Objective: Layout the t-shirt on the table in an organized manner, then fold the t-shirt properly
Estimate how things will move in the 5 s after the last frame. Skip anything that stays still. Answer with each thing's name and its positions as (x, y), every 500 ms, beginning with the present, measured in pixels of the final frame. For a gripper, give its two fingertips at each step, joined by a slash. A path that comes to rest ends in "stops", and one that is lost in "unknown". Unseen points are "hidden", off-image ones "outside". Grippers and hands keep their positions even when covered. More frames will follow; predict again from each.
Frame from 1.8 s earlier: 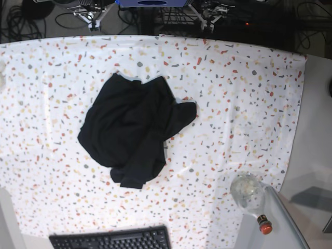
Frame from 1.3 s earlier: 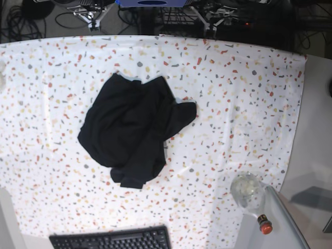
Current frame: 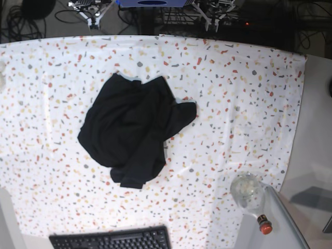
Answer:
black t-shirt: (134, 127) (134, 127) (134, 127) (134, 127) (134, 127) (134, 127) (134, 127) (133, 127) (133, 127) (127, 127) (113, 130)
robot's left gripper: (206, 10)/(206, 10) (212, 10)/(199, 8) (206, 9)/(206, 9) (215, 2)/(215, 2) (226, 0)/(226, 0) (249, 39)/(249, 39) (286, 77)/(286, 77) (299, 77)/(288, 82) (292, 66)/(283, 71) (277, 76)/(267, 80) (276, 76)/(265, 79)
robot's right gripper: (105, 7)/(93, 8) (99, 9)/(99, 9) (99, 6)/(98, 6) outside (88, 6)/(88, 6) (78, 72)/(77, 72) (165, 142)/(151, 146) (161, 138)/(140, 144) (152, 157)/(151, 157) (63, 183)/(62, 183) (21, 193)/(8, 189)

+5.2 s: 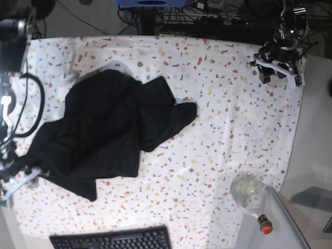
black t-shirt: (108, 131) (106, 132) (104, 130) (116, 124) (121, 117) (120, 116) (120, 112) (122, 105) (119, 135) (118, 149) (117, 153)
robot's left gripper: (278, 76)/(263, 80) (232, 98)/(204, 97) (199, 124)/(171, 120) (246, 141)/(217, 142) (242, 95)/(213, 98) (232, 95)/(207, 100) (243, 108)/(242, 109) (281, 111)/(280, 111) (236, 181)/(235, 181) (229, 183)/(209, 194) (256, 146)/(227, 156)
robot's right gripper: (30, 190)/(10, 185) (78, 119)/(58, 111) (69, 93)/(57, 85) (56, 89)/(42, 81) (57, 95)/(39, 87) (76, 87)/(59, 82) (61, 84)/(60, 84) (33, 76)/(32, 76) (16, 181)/(15, 181) (41, 201)/(19, 199) (34, 148)/(14, 145)

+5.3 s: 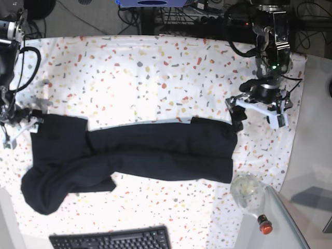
black t-shirt: (117, 156) (120, 158) (123, 159) (126, 161) (138, 154) (159, 141) (164, 131) (158, 120) (149, 141) (145, 152) (144, 156)
robot's left gripper: (267, 121)/(237, 129) (279, 106)/(250, 114) (278, 114)/(250, 123) (250, 111)/(221, 116) (217, 133)/(206, 134) (248, 99)/(246, 99) (251, 95)/(249, 96) (258, 93)/(256, 93) (261, 144)/(259, 145) (258, 146)/(256, 147) (274, 142)/(253, 156)
robot's right gripper: (37, 130)/(18, 125) (41, 123)/(40, 122) (54, 224)/(53, 224) (65, 235)/(44, 234) (43, 190)/(24, 183) (51, 171)/(33, 163) (72, 158)/(57, 154) (52, 131)/(51, 131) (61, 183)/(60, 182) (70, 188)/(48, 185) (83, 137)/(64, 131)

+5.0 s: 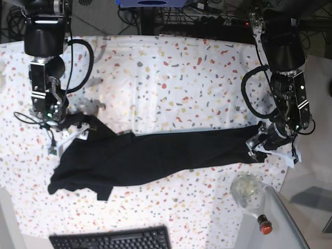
black t-shirt: (144, 156) (144, 156) (142, 153) (141, 153) (141, 153) (139, 147) (148, 132) (150, 127) (149, 126) (149, 126) (141, 116)
robot's left gripper: (274, 142)/(253, 156) (289, 128)/(264, 140) (285, 94)/(262, 106) (271, 123)/(245, 128) (263, 126)/(248, 127) (250, 124)/(250, 124) (262, 95)/(261, 95) (253, 86)/(252, 87) (254, 86)/(253, 86) (254, 86)/(253, 86) (257, 80)/(256, 80)
robot's right gripper: (83, 137)/(64, 131) (92, 134)/(87, 133) (85, 118)/(84, 118) (86, 115)/(85, 115) (85, 117)/(85, 117) (72, 106)/(71, 106) (55, 86)/(55, 86) (55, 91)/(38, 85) (61, 109)/(44, 103) (75, 100)/(57, 98) (45, 82)/(44, 82)

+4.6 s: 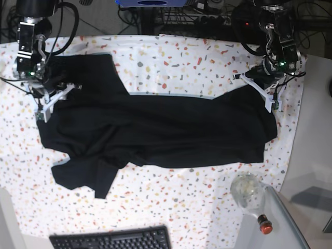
black t-shirt: (149, 126) (139, 113) (121, 149) (112, 228) (93, 201) (111, 149) (115, 137) (115, 134) (115, 134) (115, 129) (115, 122)
robot's left gripper: (254, 86)/(253, 86) (254, 80)/(254, 80) (237, 144)/(236, 144) outside (229, 172)/(228, 172) (232, 97)/(231, 97) (241, 96)/(240, 96) (241, 92)/(240, 92) (241, 92)/(240, 92) (241, 85)/(240, 85) (250, 87)/(249, 87)
robot's right gripper: (69, 99)/(59, 98) (41, 82)/(40, 82) (24, 159)/(24, 159) outside outside (13, 89)/(12, 89) (25, 69)/(24, 68) (13, 81)/outside (26, 73)/(13, 65) (17, 63)/(17, 63) (10, 57)/(10, 57)

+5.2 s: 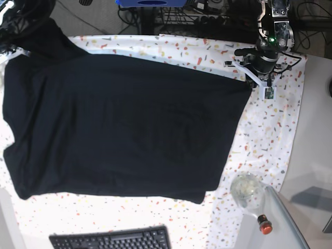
black t-shirt: (116, 120) (119, 114) (124, 111) (125, 115) (126, 120) (125, 124) (124, 127) stops
robot's left gripper: (250, 85)/(249, 85) (256, 71)/(255, 71) (256, 59)/(256, 59) (266, 60)/(265, 60) (263, 93)/(262, 93) (260, 99)/(259, 99) (256, 102)/(255, 102) (253, 112)/(252, 113) (264, 122)/(241, 128) (272, 92)/(252, 104) (258, 102)/(243, 111)
robot's right gripper: (13, 55)/(13, 55) (17, 48)/(16, 48) (30, 58)/(30, 58) (16, 62)/(16, 62) (24, 97)/(24, 97) (26, 118)/(26, 118) (30, 130)/(29, 130) (34, 138)/(34, 138) (35, 143)/(19, 139) (21, 117)/(7, 109) (15, 93)/(5, 81)

